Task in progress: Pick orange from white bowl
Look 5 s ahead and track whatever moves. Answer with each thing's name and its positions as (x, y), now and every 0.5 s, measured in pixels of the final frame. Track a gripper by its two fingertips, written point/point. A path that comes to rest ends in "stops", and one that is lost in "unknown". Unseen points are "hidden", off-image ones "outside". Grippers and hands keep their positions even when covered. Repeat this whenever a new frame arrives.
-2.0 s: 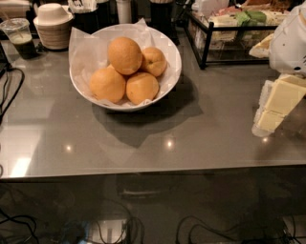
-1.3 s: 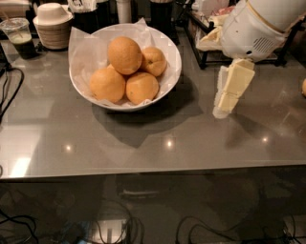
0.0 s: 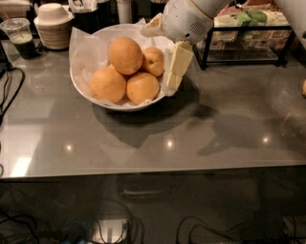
robot gripper: (166, 93)/(142, 32) (146, 82)/(125, 26) (136, 79)/(120, 29) (132, 80)/(116, 29) (129, 80)/(111, 29) (125, 80)/(108, 32) (122, 78)/(109, 39) (121, 76)/(109, 39) (121, 73)/(109, 38) (118, 61)/(109, 34) (110, 33)/(107, 28)

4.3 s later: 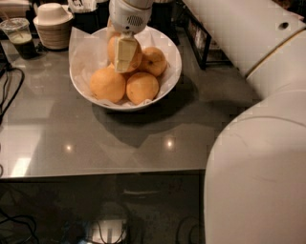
robot gripper: (120, 71)/(109, 36) (113, 42)/(108, 30) (117, 31)/(113, 26) (116, 32)/(112, 26) (117, 33)/(112, 26) (120, 48)/(110, 15) (126, 55)/(117, 11) (129, 61)/(120, 10) (132, 67)/(120, 11) (130, 72)/(120, 18) (128, 73)/(120, 23)

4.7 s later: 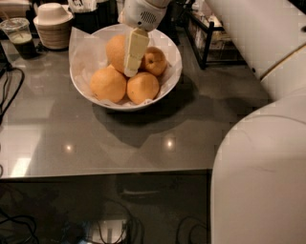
robot gripper: (130, 74)/(120, 20) (128, 72)/(121, 25) (126, 69)/(121, 29) (125, 67)/(121, 31) (125, 67)/(121, 31) (124, 67)/(121, 31) (124, 68)/(121, 31) (124, 72)/(121, 30) (124, 74)/(122, 31) (124, 74)/(122, 33) (123, 73)/(121, 34)

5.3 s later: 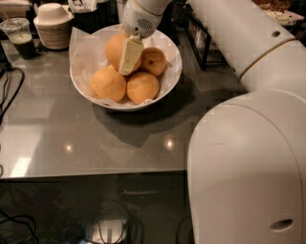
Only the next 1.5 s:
orange: (123, 53) (131, 47) (135, 45) (131, 43)
robot gripper: (124, 73)/(121, 34) (130, 69)/(128, 25) (133, 71)/(131, 23) (127, 72)/(123, 19)

